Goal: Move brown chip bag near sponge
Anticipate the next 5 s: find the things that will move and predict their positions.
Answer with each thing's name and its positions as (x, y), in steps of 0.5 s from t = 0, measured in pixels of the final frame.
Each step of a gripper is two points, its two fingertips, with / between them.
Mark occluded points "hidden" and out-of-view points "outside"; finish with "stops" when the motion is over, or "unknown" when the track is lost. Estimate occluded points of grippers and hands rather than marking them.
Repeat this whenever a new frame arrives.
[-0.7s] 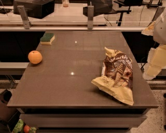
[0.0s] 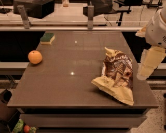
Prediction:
brown chip bag: (116, 76) (115, 76) (115, 76) (114, 76) (112, 76) (110, 76) (109, 76) (109, 75) (108, 72) (108, 60) (106, 51)
robot gripper: (141, 78)/(136, 35) (133, 82)/(128, 42) (125, 85)/(119, 49) (118, 88)/(113, 55) (116, 88)/(111, 61) (113, 88)/(109, 66) (112, 88)/(109, 72) (111, 85)/(109, 75) (110, 79)/(108, 71) (110, 66)/(108, 59) (109, 56)/(107, 49)

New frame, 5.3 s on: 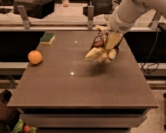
brown chip bag: (105, 45) (101, 39) (93, 35) (89, 34) (84, 33) (80, 33) (77, 34) (75, 33) (73, 32) stops
robot gripper: (107, 50)/(106, 44) (103, 44)/(102, 39) (97, 41)/(95, 36) (92, 39)/(91, 35) (87, 38)/(86, 34) (83, 38)/(82, 33) (80, 39)/(79, 35) (78, 38)/(77, 33) (76, 36)/(75, 32) (75, 36)/(74, 31) (74, 36)/(73, 30)

